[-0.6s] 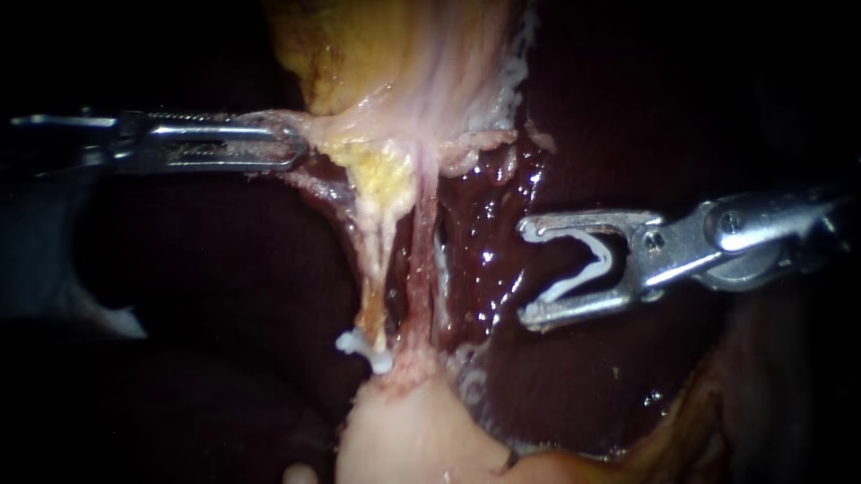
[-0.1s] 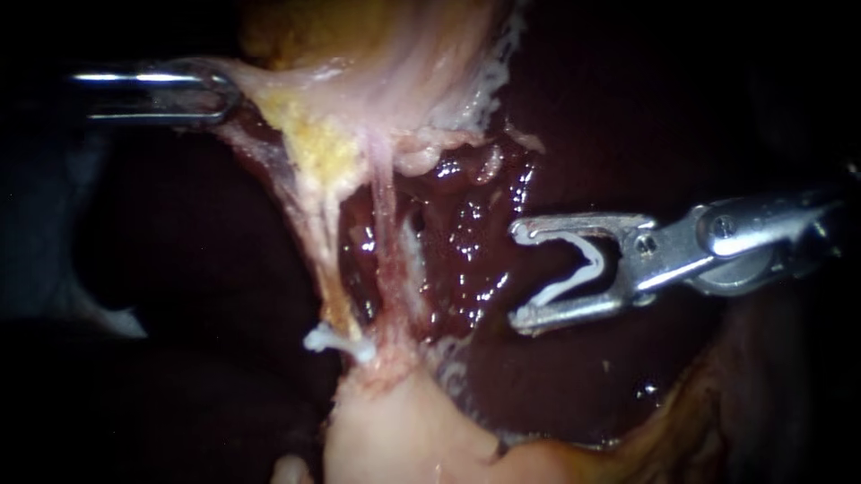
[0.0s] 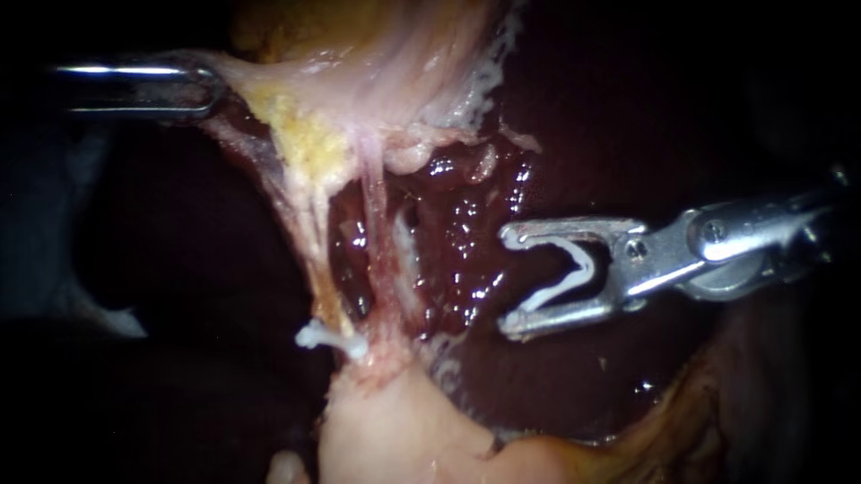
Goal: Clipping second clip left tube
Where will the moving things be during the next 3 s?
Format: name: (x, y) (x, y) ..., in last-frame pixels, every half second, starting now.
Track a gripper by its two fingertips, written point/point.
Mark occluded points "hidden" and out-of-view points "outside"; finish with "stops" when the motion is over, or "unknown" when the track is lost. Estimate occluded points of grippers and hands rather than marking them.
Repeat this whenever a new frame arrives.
white surgical clip: (552, 277) (460, 297) (387, 312) (354, 319) (308, 350) (296, 379) (292, 372)
white surgical clip: (331, 339) (330, 339) (327, 340) (319, 344) (311, 353) (303, 374) (296, 364)
pale yellowish tissue tube: (320, 263) (320, 264) (320, 265) (318, 267) (310, 275) (304, 295) (305, 294)
left gripper: (223, 90)/(219, 100) (225, 95)/(221, 103) (227, 99)/(223, 107) (231, 101)/(227, 109) stops
right gripper: (502, 234)/(502, 328) (413, 262)/(410, 347) (340, 282)/(338, 361) (305, 290)/(310, 367) (262, 322)/(263, 398) (249, 351)/(252, 426) (246, 362)/(248, 389)

